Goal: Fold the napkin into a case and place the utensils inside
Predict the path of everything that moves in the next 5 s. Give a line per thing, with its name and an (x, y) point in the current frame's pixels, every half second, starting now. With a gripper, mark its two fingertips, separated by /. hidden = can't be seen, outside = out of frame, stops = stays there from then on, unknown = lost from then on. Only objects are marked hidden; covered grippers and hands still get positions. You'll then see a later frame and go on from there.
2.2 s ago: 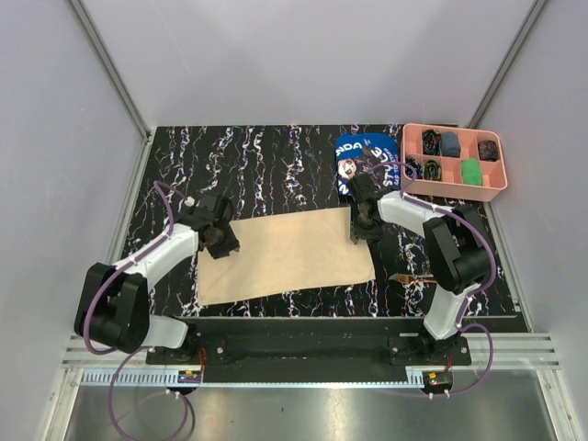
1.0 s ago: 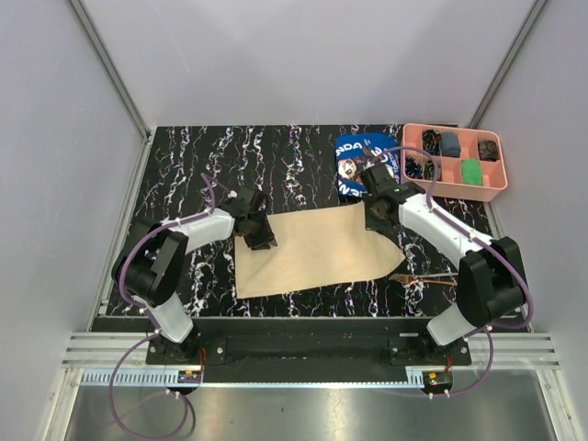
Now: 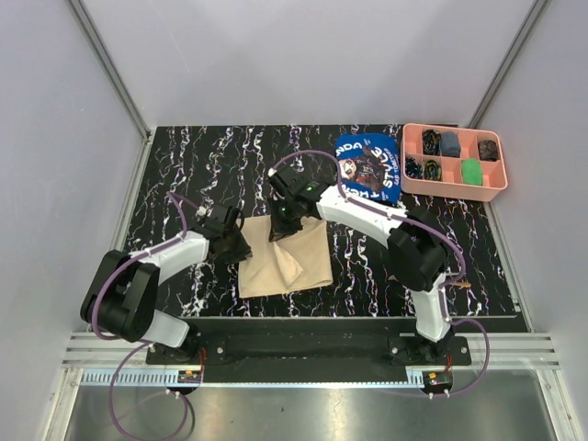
robot's left gripper: (245, 258)/(250, 255) (246, 258)/(250, 255) (245, 259)/(249, 256) (237, 265)/(245, 259) (230, 265)/(231, 263) (221, 261)/(226, 257) (229, 253)/(240, 244) (229, 283)/(245, 274) (230, 291)/(242, 284) (238, 290)/(240, 288) (244, 284)/(244, 284)
robot's right gripper: (272, 239)/(272, 239) (259, 240)/(259, 240) (254, 242)/(254, 242) (254, 244)/(254, 244) (252, 247)/(252, 247) (244, 251)/(253, 253) (282, 245)/(296, 249) (307, 266)/(320, 267) (316, 274)/(327, 275) stops

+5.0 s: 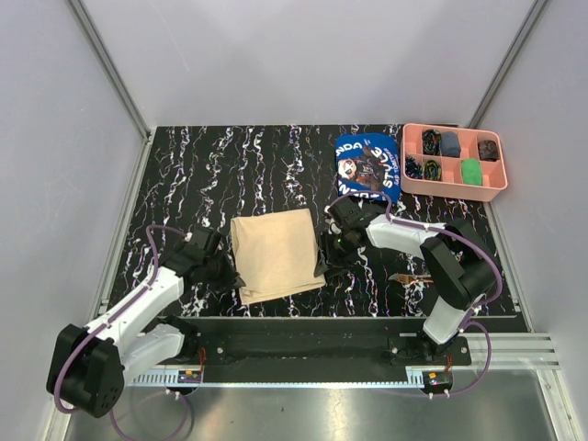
robot's left gripper: (244, 284)/(244, 284) (245, 297)/(245, 297) (240, 301)/(250, 293) (226, 247)/(242, 238) (226, 241)/(231, 238) (226, 222)/(232, 219) (235, 231)/(236, 231) (233, 223)/(241, 218) (261, 278)/(264, 277) (264, 300)/(267, 298) (266, 238)/(273, 236)
robot's right gripper: (316, 274)/(326, 275) (321, 277)/(327, 278) (326, 280)/(326, 280) (326, 280)/(326, 280) (326, 280)/(326, 280) (307, 224)/(324, 226) (305, 215)/(305, 215) (314, 209)/(319, 210) (305, 258)/(311, 260) (305, 246)/(312, 247) (305, 224)/(321, 224)

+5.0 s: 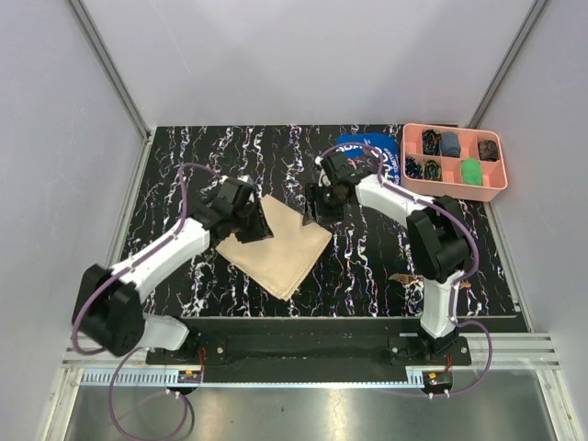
beige cloth napkin: (276, 246) (285, 251) (293, 256) stops
robot's left gripper: (266, 238)/(273, 236) (257, 266)/(260, 265) (284, 278)/(295, 278) (273, 260)/(278, 259) (263, 270)/(268, 270) (259, 267)/(264, 267) (248, 270)/(254, 269) (243, 287)/(247, 286) (243, 288)/(247, 287) (250, 277)/(253, 276) (251, 284)/(252, 284)
robot's right gripper: (305, 224)/(321, 224) (310, 229)/(317, 229) (308, 220)/(329, 219) (330, 265)/(338, 267) (329, 275)/(335, 278) (328, 280)/(335, 283) (331, 281)/(331, 281) (320, 266)/(320, 266) (284, 231)/(284, 231) (276, 229)/(276, 229) (268, 224)/(268, 224)

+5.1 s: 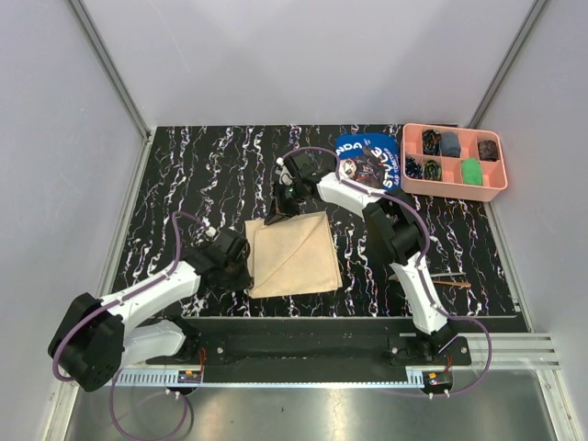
robot's left gripper: (251, 285)/(253, 284) (255, 286)/(256, 286) (255, 288)/(257, 287) (241, 250)/(253, 244) (260, 227)/(262, 226) (249, 224)/(250, 224) (259, 226)/(267, 224) (271, 262)/(274, 261) (256, 284)/(258, 283) (251, 287)/(255, 286) (246, 295)/(248, 294)
robot's right gripper: (267, 224)/(267, 224) (260, 226)/(260, 226) (254, 224)/(256, 225) (260, 217)/(277, 220) (311, 213)/(314, 214) (315, 217)/(317, 217) (310, 209)/(319, 213) (281, 240)/(286, 242) (286, 239)/(290, 241) (296, 231)/(301, 233) (300, 231)/(305, 233)

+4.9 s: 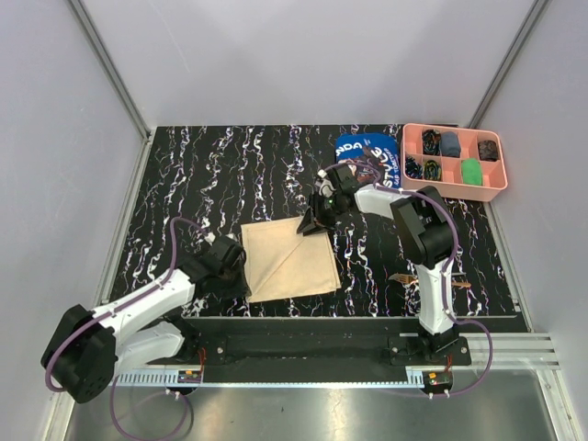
beige cloth napkin: (290, 259) (294, 255) (297, 252) (299, 251) stops
robot's left gripper: (246, 294)/(250, 293) (245, 295)/(254, 292) (212, 238)/(228, 226) (188, 239)/(207, 224) (174, 238)/(195, 221) (174, 240)/(195, 224) (174, 240)/(196, 224) (179, 240)/(200, 224) (192, 250)/(209, 231) (231, 249)/(247, 229) (246, 249)/(261, 231)
robot's right gripper: (299, 232)/(304, 234) (300, 226)/(305, 228) (296, 229)/(317, 229) (248, 263)/(268, 257) (251, 282)/(264, 277) (257, 282)/(270, 277) (251, 281)/(262, 276) (259, 288)/(267, 284) (266, 285)/(266, 285) (268, 282)/(268, 282) (268, 279)/(268, 279)

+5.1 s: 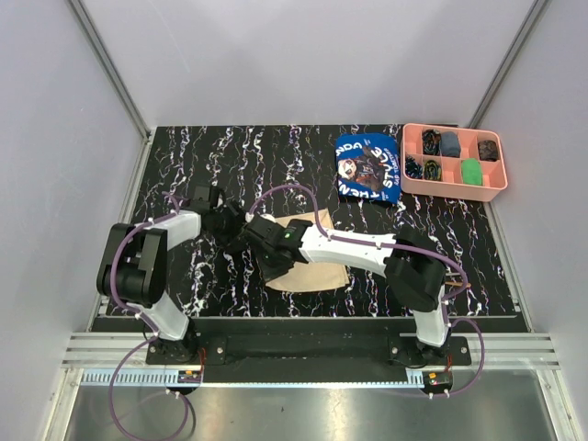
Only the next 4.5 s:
beige cloth napkin: (302, 253) (301, 252) (259, 245) (196, 244) (225, 252) (250, 251) stops
robot's left gripper: (248, 246)/(262, 229) (257, 238)/(261, 233) (225, 215)/(225, 215) (176, 185)/(176, 185) (260, 224)/(260, 224) (266, 204)/(293, 196) (273, 229)/(293, 226) (282, 218)/(302, 213) (266, 237)/(286, 233) (274, 268)/(295, 270)
robot's right gripper: (269, 278)/(269, 278) (268, 276)/(268, 276) (239, 270)/(239, 270) (177, 261)/(177, 261) (265, 285)/(265, 285) (294, 283)/(312, 287) (308, 234)/(317, 237) (303, 252)/(309, 255) (293, 274)/(294, 274) (308, 222)/(314, 226)

